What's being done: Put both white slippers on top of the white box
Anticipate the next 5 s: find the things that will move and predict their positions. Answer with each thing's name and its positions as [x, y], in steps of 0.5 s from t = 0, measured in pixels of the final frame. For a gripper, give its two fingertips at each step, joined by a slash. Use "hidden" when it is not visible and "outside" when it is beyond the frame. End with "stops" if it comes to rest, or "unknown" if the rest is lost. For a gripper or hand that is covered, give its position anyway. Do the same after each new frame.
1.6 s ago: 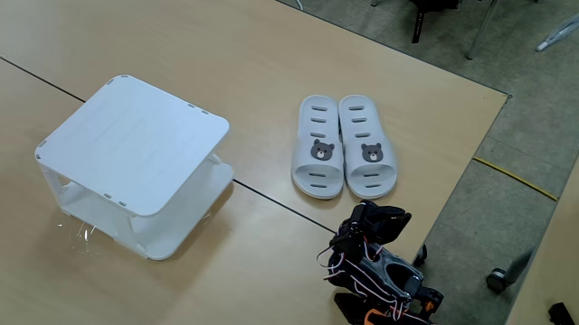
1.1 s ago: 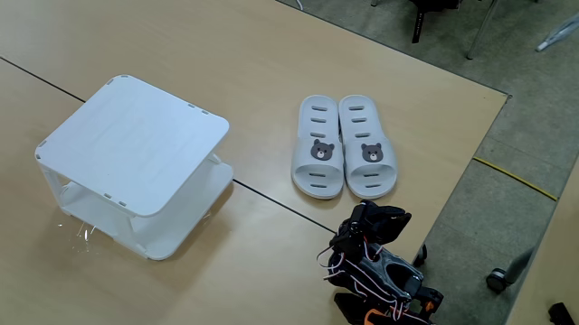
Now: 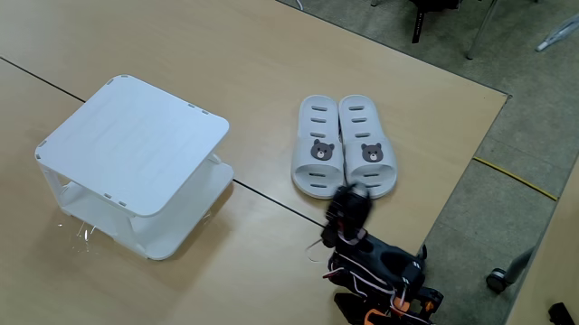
white slipper with bear face: [318, 147] [318, 147] [318, 147] [318, 147] [318, 147] [318, 147] [319, 138] [318, 99] [261, 91] [198, 124] [141, 172]
black robot gripper: [356, 185]/[360, 190] [346, 178]/[348, 187] [335, 170]/[335, 184] [325, 162]/[323, 181] [320, 146]/[316, 166] [322, 136]/[320, 158] [325, 125]/[324, 143] [324, 88]/[322, 101] [274, 78]/[272, 94] [216, 102]/[219, 120] [158, 138]/[167, 155]

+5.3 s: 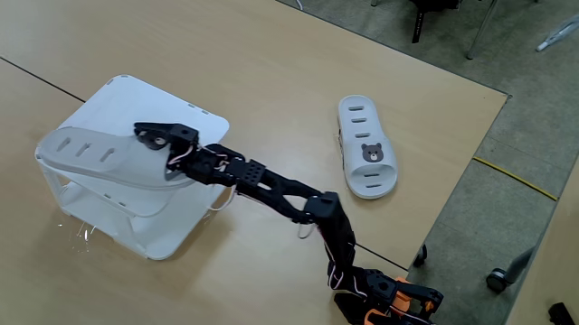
white slipper with bear face: [119, 158] [110, 145] [108, 158] [110, 167] [118, 168] [127, 169] [128, 172] [125, 172] [121, 170] [116, 170] [111, 170]
black robot gripper: [134, 125]/[140, 141] [125, 116]/[132, 133] [125, 128]/[133, 147] [128, 137]/[136, 157] [134, 139]/[142, 159] [140, 140]/[148, 160] [138, 145]/[149, 168] [137, 142]/[155, 170] [137, 138]/[156, 170] [136, 138]/[153, 169] [135, 139]/[150, 169]

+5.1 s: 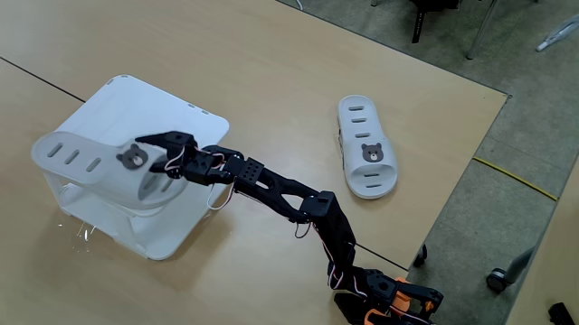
white slipper with bear face: [367, 147] [367, 147] [367, 147] [367, 147] [367, 147] [367, 147] [367, 147] [363, 145] [360, 143] [364, 113] [350, 38]
black robot gripper: [135, 139]/[149, 169] [147, 142]/[156, 169] [194, 67]/[188, 74] [246, 110]/[241, 114] [289, 162]/[287, 170] [350, 166]/[347, 177] [371, 162]/[366, 175] [368, 148]/[364, 163] [364, 135]/[362, 152] [368, 92]/[365, 106] [348, 27]/[347, 46]

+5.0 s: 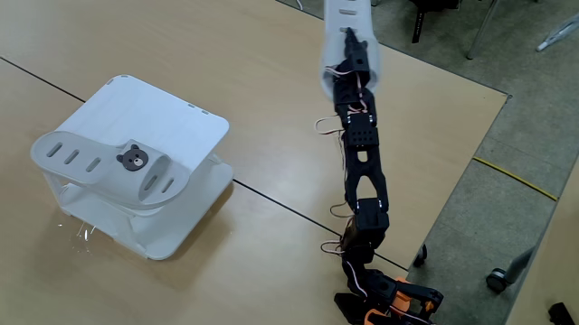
white slipper with bear face: [350, 38] [242, 72] [174, 120] [165, 117] [156, 115] stops
black robot gripper: [348, 27]/[347, 46] [244, 59]/[250, 78] [174, 102]/[182, 120] [161, 99]/[171, 118] [148, 97]/[159, 116] [155, 103]/[166, 127] [166, 107]/[175, 136] [199, 102]/[199, 125] [272, 63]/[262, 62] [332, 130]/[329, 132] [392, 197]/[396, 201]

